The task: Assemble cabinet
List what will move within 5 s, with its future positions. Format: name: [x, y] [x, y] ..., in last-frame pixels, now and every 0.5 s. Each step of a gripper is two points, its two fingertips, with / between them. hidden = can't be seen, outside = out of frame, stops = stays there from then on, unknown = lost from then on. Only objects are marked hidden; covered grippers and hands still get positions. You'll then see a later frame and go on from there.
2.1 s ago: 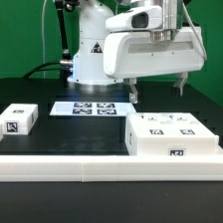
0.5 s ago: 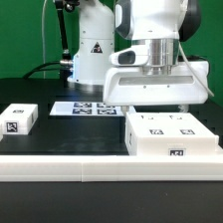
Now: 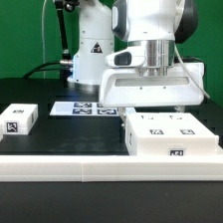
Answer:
white cabinet body with doors: [169, 134] [169, 134] [169, 134] [168, 133] [168, 130] [168, 126] [167, 123] [167, 122] [166, 120] [165, 118] [164, 116]
gripper: [130, 130]/[170, 129] [134, 134]/[174, 133] [136, 136]/[176, 135] [148, 136]/[163, 135] [153, 136]/[154, 136] [153, 128]/[153, 128] [154, 106]/[154, 106] [154, 105]/[154, 105] [154, 94]/[155, 94] [153, 93]/[153, 93] [154, 83]/[155, 83]

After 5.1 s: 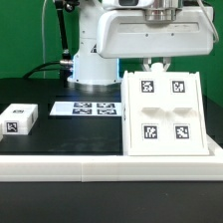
white cabinet body with doors: [164, 116] [167, 114] [165, 115] [162, 120] [163, 121] stops
gripper: [154, 83]/[155, 83] [159, 76]/[159, 76] [159, 74]/[159, 74] [160, 71]/[160, 71] [161, 67]/[164, 67] [148, 68]/[178, 66] [139, 73]/[180, 71] [134, 77]/[175, 75] [97, 80]/[139, 78] [52, 83]/[94, 81] [19, 87]/[60, 85]

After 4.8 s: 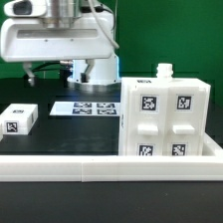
white rectangular cabinet top: [18, 119] [18, 119] [18, 119] [18, 119] [18, 119] [40, 101] [76, 73] [113, 44] [127, 43] [142, 42] [155, 48]
gripper: [39, 84]/[81, 82] outside/[40, 93] outside/[36, 106] outside/[35, 117] [2, 118]/[29, 117] [9, 106]/[37, 104] [41, 75]/[71, 74] [89, 46]/[123, 47] [92, 46]/[126, 46] [115, 41]/[151, 42] [144, 53]/[182, 53]

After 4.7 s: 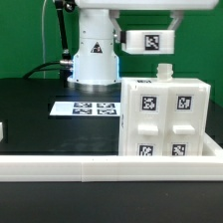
white cabinet body with doors: [163, 121] [165, 121] [166, 121] [164, 121] [165, 121] [167, 121] [169, 121] [177, 122] stops
white rectangular cabinet top: [148, 42] [159, 51] [170, 61] [171, 67] [171, 67] [171, 67] [170, 68] [181, 68] stops
gripper: [128, 43]/[166, 43] [143, 53]/[180, 54] [149, 61]/[188, 61] [147, 66]/[186, 66] [147, 66]/[186, 66] [147, 66]/[187, 67] [152, 67]/[190, 68] [168, 71]/[196, 72] [172, 71]/[197, 73] [174, 49]/[209, 44] [175, 44]/[214, 36]

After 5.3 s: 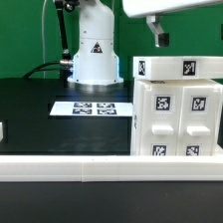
gripper: [169, 46]/[221, 40] [154, 45]/[215, 38] [157, 45]/[208, 40] [166, 44]/[199, 43] [178, 45]/[186, 47] [192, 48]/[173, 49] [188, 63]/[168, 61] [180, 67]/[167, 64] [177, 67]/[168, 65] [169, 66]/[176, 65] [161, 65]/[189, 66]

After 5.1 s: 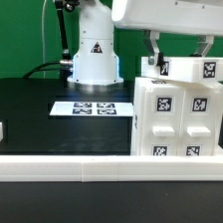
white rectangular cabinet top: [183, 69] [182, 69] [177, 69] [178, 68] stops
gripper: [160, 65]/[192, 66] [159, 65]/[197, 66] [162, 66]/[200, 65] [170, 68]/[198, 65] [175, 68]/[194, 65] [176, 61]/[204, 54] [176, 53]/[208, 42] [165, 49]/[219, 37] [160, 49]/[217, 41] [164, 45]/[208, 45] [170, 43]/[197, 47]

